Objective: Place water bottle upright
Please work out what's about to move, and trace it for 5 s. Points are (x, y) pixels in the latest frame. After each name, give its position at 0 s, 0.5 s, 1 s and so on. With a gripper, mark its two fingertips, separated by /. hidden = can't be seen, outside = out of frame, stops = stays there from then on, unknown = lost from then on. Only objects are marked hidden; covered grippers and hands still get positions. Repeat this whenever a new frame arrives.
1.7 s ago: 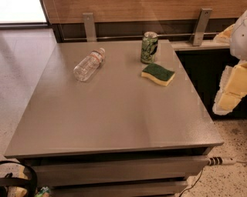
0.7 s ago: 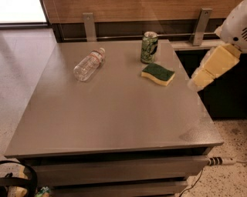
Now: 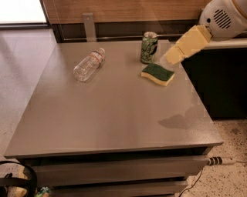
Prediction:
robot gripper with yellow fingers: (165, 65)/(162, 59) (163, 62)/(160, 56) (143, 56)/(156, 52) (113, 49)/(149, 47) (84, 42)/(143, 42) (77, 45)/(135, 46) (76, 44)/(134, 45) (68, 42)/(124, 44) (66, 43)/(121, 48) (61, 47)/(114, 54) (60, 49)/(110, 58)

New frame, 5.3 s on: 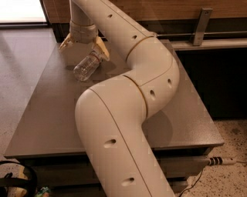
clear plastic water bottle: (89, 65) (89, 65) (87, 64) (83, 63) (81, 62) (81, 60) (86, 53) (97, 43) (108, 34) (115, 36) (115, 28)
robot gripper with yellow fingers: (60, 51)/(108, 60) (65, 53)/(108, 62) (69, 55)/(103, 63) (74, 57)/(95, 63) (76, 57)/(92, 63) (76, 56)/(92, 60) (82, 47)/(98, 52) (91, 35)/(107, 42) (100, 23)/(117, 31) (105, 29)/(123, 31) (103, 23)/(120, 20)

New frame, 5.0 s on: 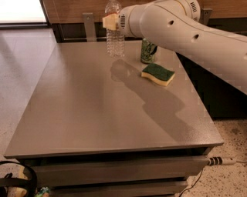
clear plastic water bottle: (115, 28) (109, 24) (104, 21) (110, 17) (113, 20) (102, 25) (83, 25) (86, 30) (88, 37) (90, 44) (92, 53)
robot gripper with yellow fingers: (103, 23)/(120, 20) (97, 20)/(114, 17) (91, 18)/(108, 13) (98, 14)/(115, 10) (104, 18)/(120, 13) (92, 25)/(109, 18) (72, 28)/(88, 15) (75, 33)/(90, 19) (77, 39)/(92, 26) (79, 46)/(94, 34) (80, 52)/(96, 43)

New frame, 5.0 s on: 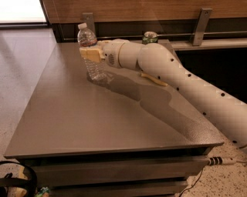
clear plastic water bottle: (92, 53) (92, 57) (91, 58) (91, 55) (93, 48) (94, 46) (92, 53) (93, 57) (94, 57) stops
robot gripper with yellow fingers: (80, 52)/(96, 43) (81, 56)/(97, 48) (80, 58)/(96, 49) (80, 56)/(97, 47) (82, 49)/(99, 40) (83, 47)/(100, 38) (82, 54)/(98, 44) (82, 58)/(99, 48) (83, 58)/(100, 49) (84, 58)/(101, 48) (84, 57)/(101, 47)

